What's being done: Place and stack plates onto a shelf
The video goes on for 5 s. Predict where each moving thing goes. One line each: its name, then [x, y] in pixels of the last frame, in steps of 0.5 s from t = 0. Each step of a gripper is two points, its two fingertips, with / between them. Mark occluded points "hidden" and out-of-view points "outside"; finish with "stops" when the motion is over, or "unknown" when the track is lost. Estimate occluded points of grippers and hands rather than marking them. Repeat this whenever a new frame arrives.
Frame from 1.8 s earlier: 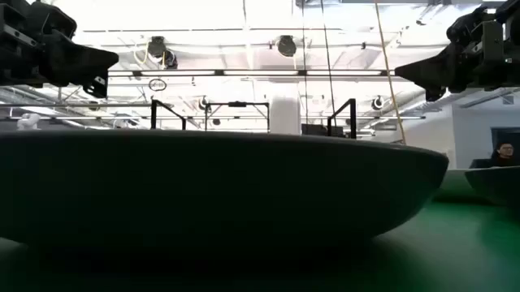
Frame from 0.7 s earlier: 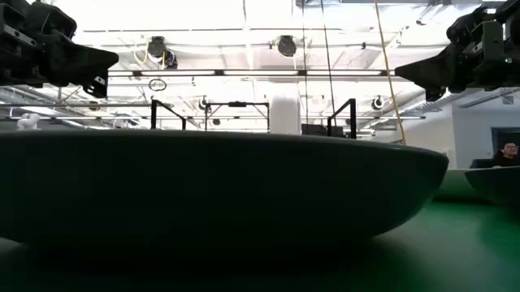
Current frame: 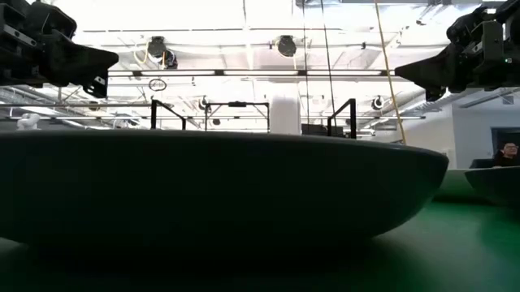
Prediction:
robot's right gripper: [396, 80]/[396, 80] [396, 80]/[396, 80] [396, 80]/[396, 80] [396, 80]/[396, 80] [396, 80]/[396, 80] [395, 76]/[395, 76] [395, 58]/[395, 58] [379, 70]/[379, 70] [375, 84]/[375, 84] [384, 120]/[382, 119] [400, 158]/[399, 154]

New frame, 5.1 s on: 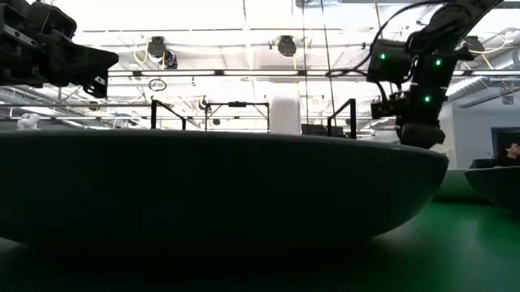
white plate: hidden hidden hidden hidden hidden [343, 79] [304, 112] hidden hidden hidden hidden
robot's right gripper: [404, 163]/[404, 159] [411, 172]/[410, 168] [398, 153]/[398, 152] [409, 173]/[409, 170] [401, 163]/[401, 163] [341, 70]/[341, 70] [292, 100]/[292, 100] [290, 134]/[290, 134] [292, 145]/[292, 145] [288, 123]/[288, 123] [294, 46]/[292, 49]

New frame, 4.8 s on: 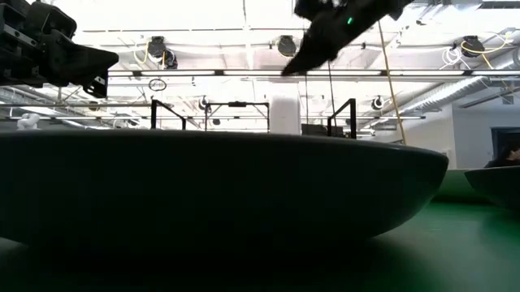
dark plate: hidden hidden hidden hidden hidden hidden hidden hidden [193, 58] [226, 83] [267, 114]
robot's left gripper: [115, 58]/[114, 57] [115, 58]/[114, 57] [118, 31]/[117, 30] [131, 66]/[131, 66] [137, 129]/[137, 129] [122, 160]/[124, 164] [108, 183]/[110, 188] [124, 149]/[125, 149] [181, 57]/[181, 57] [256, 90]/[256, 90] [285, 125]/[285, 127]
robot's right gripper: [287, 69]/[287, 70] [303, 20]/[300, 24] [316, 3]/[313, 7] [316, 10]/[314, 12] [317, 15]/[314, 17] [318, 16]/[315, 19] [318, 19]/[315, 22] [319, 19]/[315, 22] [318, 22]/[315, 24] [339, 3]/[337, 7] outside/[344, 2]

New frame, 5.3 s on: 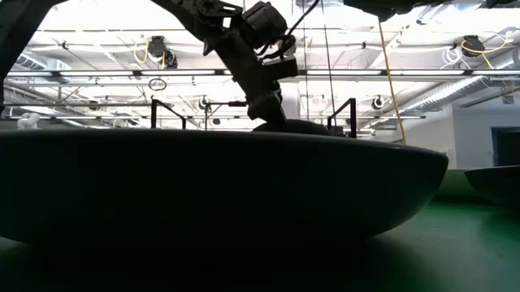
robot's left gripper: [286, 124]/[287, 127] [281, 86]/[283, 91] [229, 40]/[231, 38] [180, 39]/[181, 33] [174, 56]/[174, 51] [175, 46]/[176, 42] [175, 42]/[176, 37] [175, 32]/[175, 27] [168, 28]/[168, 22] stops
robot's right gripper: outside/[344, 2] outside/[344, 4] [346, 3]/[343, 6] [341, 8]/[339, 12] [326, 41]/[325, 43] [327, 58]/[326, 60] [339, 85]/[337, 87] [342, 118]/[336, 119] [355, 141]/[345, 140] [390, 144]/[386, 148] [410, 148]/[408, 152]

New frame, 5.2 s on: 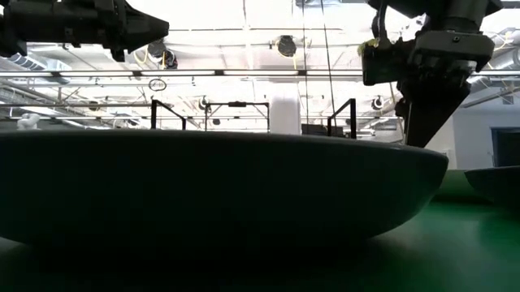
light green plate: [442, 184] [442, 184] [390, 138] [339, 91] [287, 45] [288, 121] [286, 128] hidden hidden hidden hidden
robot's left gripper: [168, 29]/[168, 23] [167, 23]/[167, 17] [167, 23]/[167, 16] [167, 22]/[167, 16] [167, 22]/[167, 16] [166, 22]/[167, 15] [167, 22]/[167, 16] [167, 22]/[167, 15] [177, 42]/[178, 37] [147, 84]/[147, 81] [98, 137]/[98, 134]
robot's right gripper: [412, 148]/[410, 151] [419, 164]/[416, 167] [428, 175]/[427, 175] [396, 94]/[396, 94] [296, 26]/[296, 26] [290, 108]/[290, 108] [292, 114]/[292, 114] [291, 108]/[291, 107] [293, 24]/[292, 25] [321, 18]/[320, 20] [326, 7]/[325, 9]

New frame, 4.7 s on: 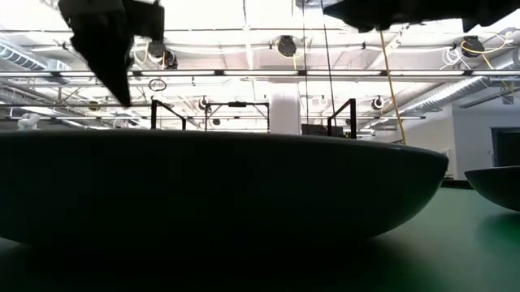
pinkish beige plate: hidden hidden hidden [54, 135] [125, 87] [198, 71] [241, 98] [284, 126] [294, 137] stops
robot's left gripper: [128, 109]/[126, 106] [86, 143]/[88, 140] [63, 182]/[63, 185] [67, 176]/[67, 176] [133, 64]/[133, 64] [241, 54]/[241, 55] [279, 101]/[279, 101] [279, 126]/[279, 128] [283, 120]/[282, 126] [275, 31]/[278, 31] [227, 3]/outside
robot's right gripper: [325, 11]/[324, 12] [325, 4]/[324, 6] [325, 3]/[324, 5] [325, 4]/[324, 6] [325, 5]/[324, 6] [335, 6]/[336, 7] [351, 14]/[351, 15] [352, 17]/[352, 18] [352, 13]/[351, 14] [352, 13]/[351, 15] [352, 18]/[351, 19]

